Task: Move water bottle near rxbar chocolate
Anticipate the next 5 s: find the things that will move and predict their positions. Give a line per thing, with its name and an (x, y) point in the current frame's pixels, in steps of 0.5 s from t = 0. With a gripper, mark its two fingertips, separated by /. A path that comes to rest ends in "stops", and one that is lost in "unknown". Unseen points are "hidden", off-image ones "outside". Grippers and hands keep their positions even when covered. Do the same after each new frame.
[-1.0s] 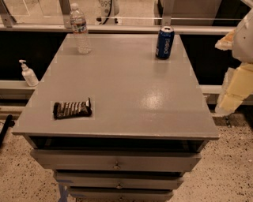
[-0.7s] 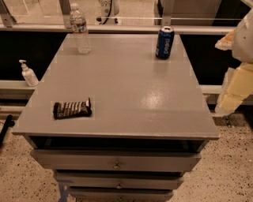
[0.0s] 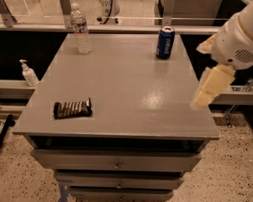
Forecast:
robot gripper: (195, 107)/(198, 49) (160, 96)/(171, 47) (137, 90)/(153, 43) (130, 88)/(148, 43) (112, 80)/(133, 39) (88, 67)/(113, 32) (64, 55)/(92, 24) (63, 48)/(92, 22) (64, 45)/(92, 21) (67, 38)/(82, 27) (70, 35)/(80, 28)

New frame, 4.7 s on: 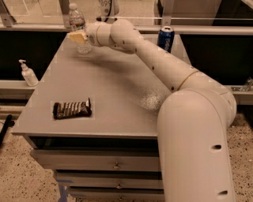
clear plastic water bottle: (79, 30) (80, 29) (84, 36) (90, 46) (96, 56) (96, 67) (96, 74) (96, 78) stops
robot gripper: (68, 36)/(79, 28) (71, 34)/(80, 27) (76, 41)/(84, 33) (82, 53)/(90, 43) (87, 65)/(95, 53) (88, 77)/(96, 64) (87, 84)/(96, 71) (87, 90)/(96, 75) (88, 92)/(97, 76) (89, 93)/(97, 74) (90, 102)/(103, 68)

